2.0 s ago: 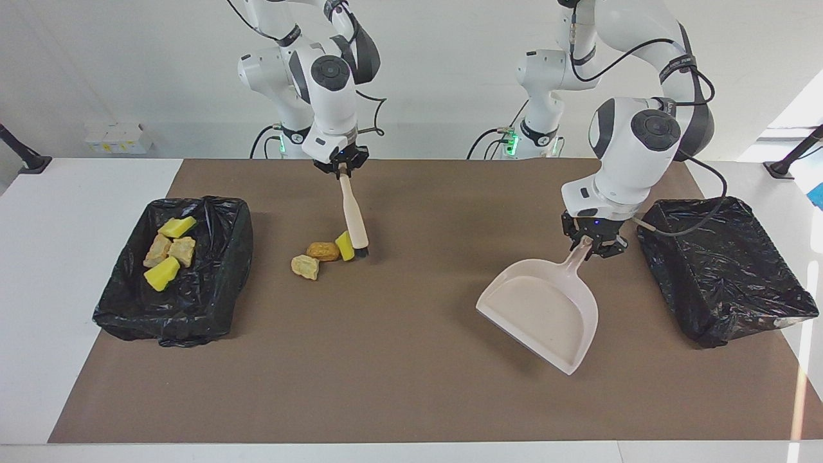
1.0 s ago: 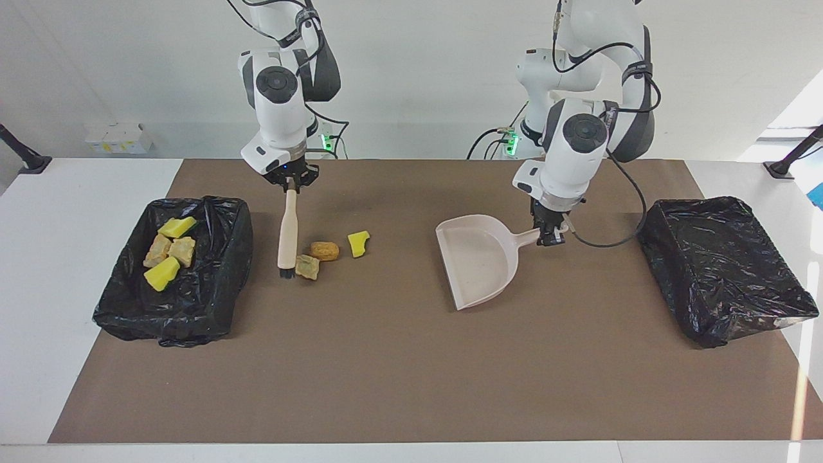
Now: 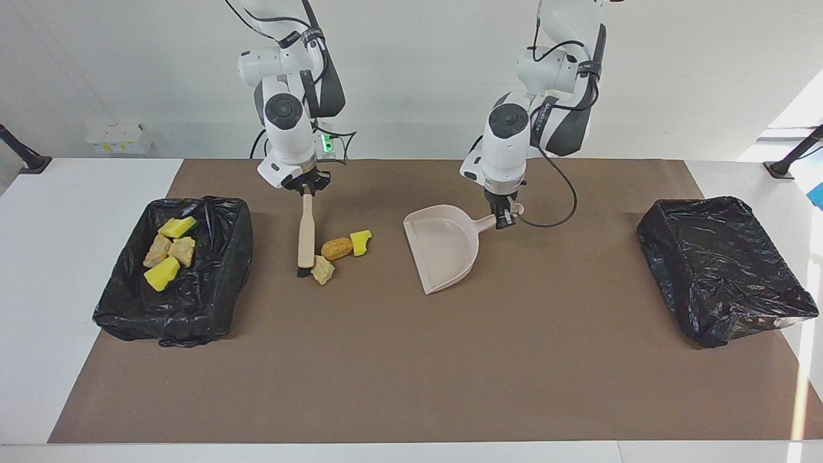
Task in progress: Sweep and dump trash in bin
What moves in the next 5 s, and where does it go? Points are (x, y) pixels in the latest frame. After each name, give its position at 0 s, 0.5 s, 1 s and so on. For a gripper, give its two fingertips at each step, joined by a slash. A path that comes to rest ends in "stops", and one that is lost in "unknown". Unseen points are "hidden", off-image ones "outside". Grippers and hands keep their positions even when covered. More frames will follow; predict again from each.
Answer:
beige hand brush: (306, 233) (342, 229) (371, 220) (397, 211) (403, 209) (380, 222) (337, 251) (318, 278) (344, 272) (386, 247) (391, 233)
pale pink dustpan: (444, 246) (434, 237) (431, 237) (429, 239) (434, 249) (441, 259) (450, 265) (450, 265) (441, 262) stops
yellow sponge piece: (361, 242) (376, 238) (396, 232) (420, 226) (426, 233) (431, 242) (439, 247) (438, 248) (430, 245) (426, 242) (434, 241)
golden brown bread piece: (337, 248) (359, 247) (385, 250) (408, 253) (416, 263) (423, 273) (433, 279) (433, 280) (427, 277) (426, 274) (432, 278)
pale ridged pastry piece: (321, 270) (340, 276) (343, 278) (345, 279) (345, 279) (345, 279) (345, 279) (347, 278) (363, 274) (406, 261) (425, 259)
robot's left gripper: (495, 219)/(500, 228) (484, 209)/(489, 218) (479, 209)/(483, 218) (477, 217)/(481, 226) (488, 229)/(491, 239) (490, 236)/(494, 245) (506, 238)/(511, 247) (506, 237)/(512, 247) (493, 233)/(499, 242) (488, 230)/(493, 239) (483, 228)/(488, 237)
robot's right gripper: (303, 194)/(312, 194) (349, 192)/(358, 193) (372, 189)/(381, 190) (397, 173)/(406, 172) (398, 170)/(407, 168) (355, 190)/(364, 187) (320, 214)/(330, 212) (301, 245)/(311, 243) (331, 230)/(341, 229) (374, 208)/(383, 206) (397, 188)/(406, 186)

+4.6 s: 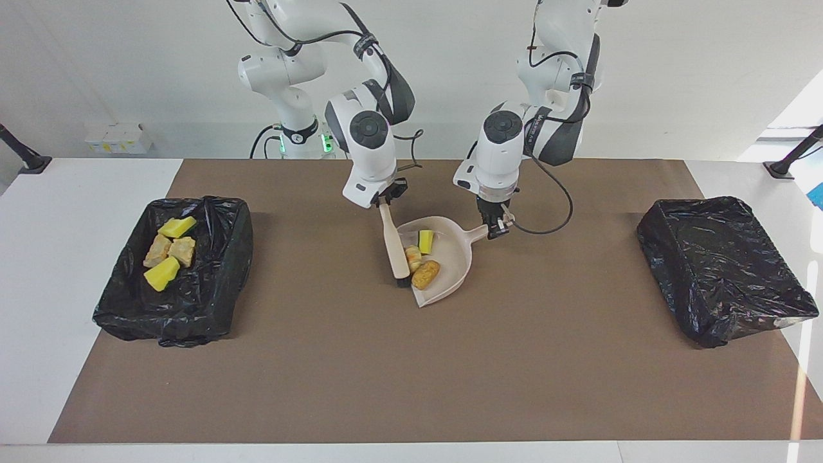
beige hand brush: (393, 243) (390, 231) (387, 219) (378, 221) (380, 214) (425, 198) (455, 186) (438, 185) (435, 190) stops
pale pink dustpan: (436, 257) (440, 260) (445, 262) (466, 269) (502, 269) (573, 257) (642, 236) (709, 220) (747, 216) (776, 226) (789, 230)
yellow sponge piece: (426, 242) (436, 241) (446, 241) (468, 246) (503, 245) (569, 232) (636, 217) (702, 200) (739, 195) (765, 208) (760, 222)
golden brown bread piece: (426, 274) (433, 278) (441, 283) (464, 290) (501, 292) (575, 281) (644, 259) (711, 240) (745, 237) (767, 254) (745, 268)
pale ridged pastry piece: (413, 258) (428, 259) (443, 260) (464, 265) (498, 267) (567, 254) (635, 235) (701, 218) (737, 214) (749, 234) (703, 245)
robot's left gripper: (486, 229)/(490, 238) (483, 229)/(488, 238) (495, 236)/(500, 246) (523, 245)/(528, 255) (559, 249)/(565, 260) (633, 235)/(640, 247) (706, 221)/(714, 231) (774, 201)/(781, 211) (822, 187)/outside outside outside
robot's right gripper: (380, 203)/(390, 201) (397, 186)/(406, 184) (375, 180)/(385, 178) (368, 180)/(378, 179) (378, 175)/(387, 175) (424, 161)/(434, 162) (448, 153)/(457, 153) (432, 153)/(440, 153) (430, 158)/(439, 158) stops

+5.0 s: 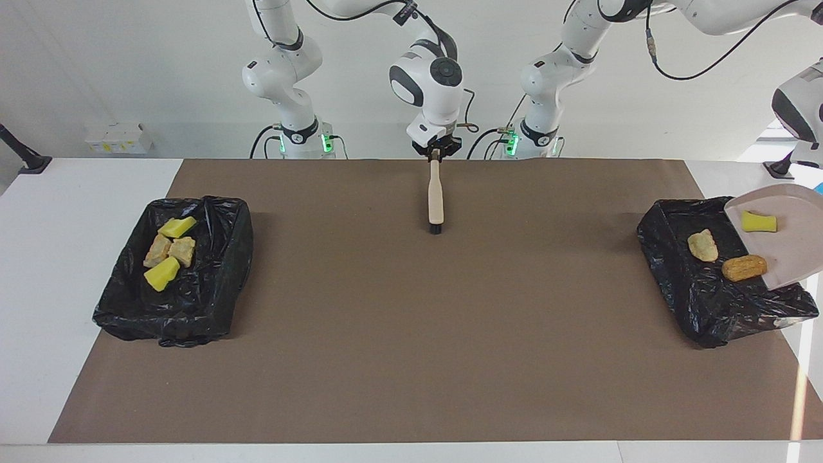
pale pink dustpan: (788, 232) (809, 215) (801, 214) (745, 230) (663, 251) (613, 280) (574, 305) (514, 311) (463, 313) (438, 312) (435, 311)
yellow sponge piece: (759, 223) (775, 215) (755, 239) hidden (745, 251) stops
robot's left gripper: outside outside outside (822, 176)/outside (721, 202)/(730, 213) (660, 230)/(671, 239) (593, 252)/(606, 256) (528, 250)/(542, 253) (456, 255)/(468, 256) (425, 258)/(442, 258) (451, 261)/(488, 259)
robot's right gripper: (430, 160)/(440, 161) (425, 163)/(456, 164) (402, 155)/(436, 157) (304, 153)/(343, 156) (243, 166)/(288, 170) (222, 165)/(268, 169) (214, 167)/(259, 171) stops

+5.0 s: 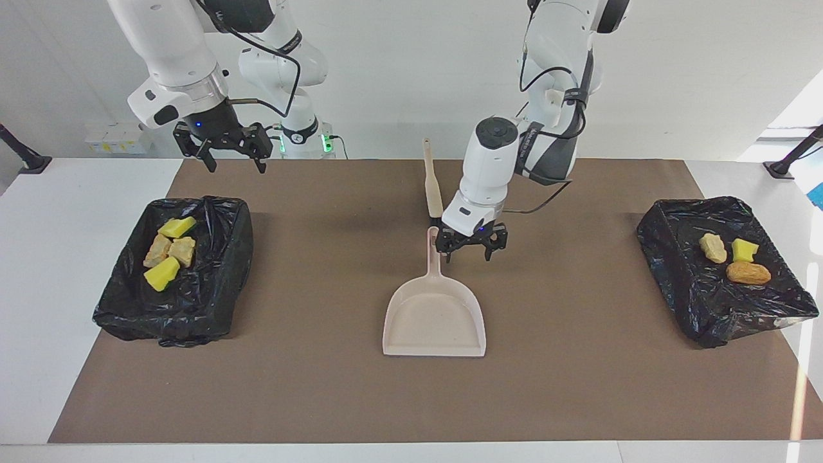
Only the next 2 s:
robot's left gripper: (448, 261)/(484, 259) (532, 275)/(572, 272) (612, 261)/(656, 261) (632, 196)/(678, 196) (629, 170)/(675, 172)

